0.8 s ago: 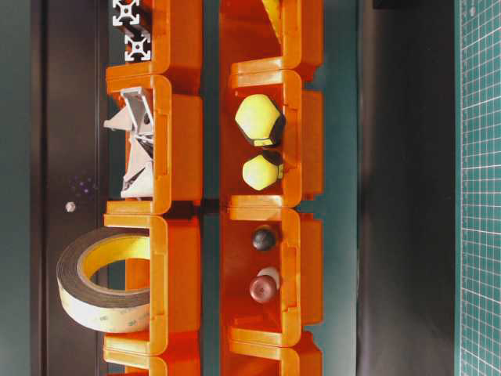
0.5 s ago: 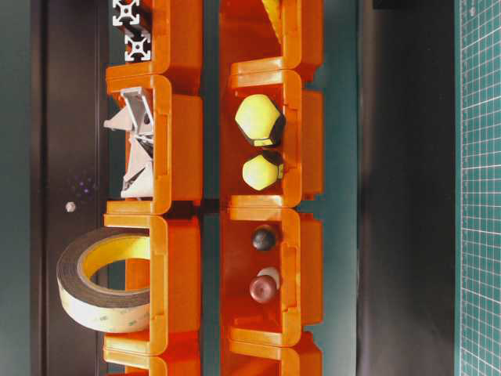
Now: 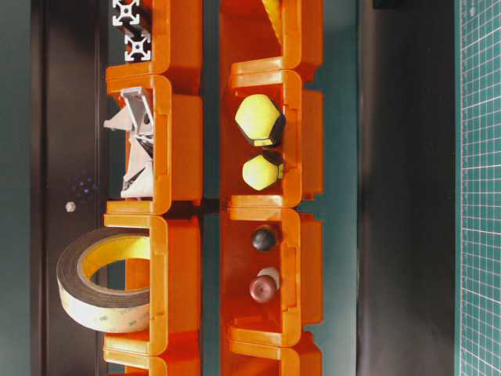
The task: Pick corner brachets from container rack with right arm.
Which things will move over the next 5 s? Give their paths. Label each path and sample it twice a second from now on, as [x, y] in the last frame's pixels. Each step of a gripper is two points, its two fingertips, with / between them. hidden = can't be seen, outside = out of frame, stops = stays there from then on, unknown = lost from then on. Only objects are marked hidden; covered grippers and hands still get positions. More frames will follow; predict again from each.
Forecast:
silver metal corner bracket: [139, 159] [139, 159] [139, 159] [139, 159] [139, 159] [140, 159] [141, 160] [142, 160] [126, 161] [81, 149] [27, 131]
black robot gripper: outside outside outside [72, 136]/[69, 133] [113, 152]/[110, 150] [130, 157]/[127, 154] [143, 160]/[140, 157] [156, 164]/[153, 161] [139, 165]/[136, 162] [90, 154]/[87, 150] [33, 136]/[30, 132]

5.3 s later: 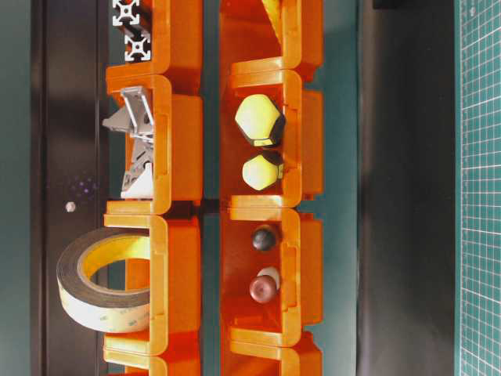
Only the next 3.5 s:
silver metal corner bracket: hidden hidden [416, 83] [489, 190] [498, 213] hidden hidden hidden
black robot gripper: outside outside [399, 101]/[432, 63] [479, 196]/[499, 165] [486, 217]/[499, 183] [462, 219]/[499, 182] [263, 138]/[283, 96] outside

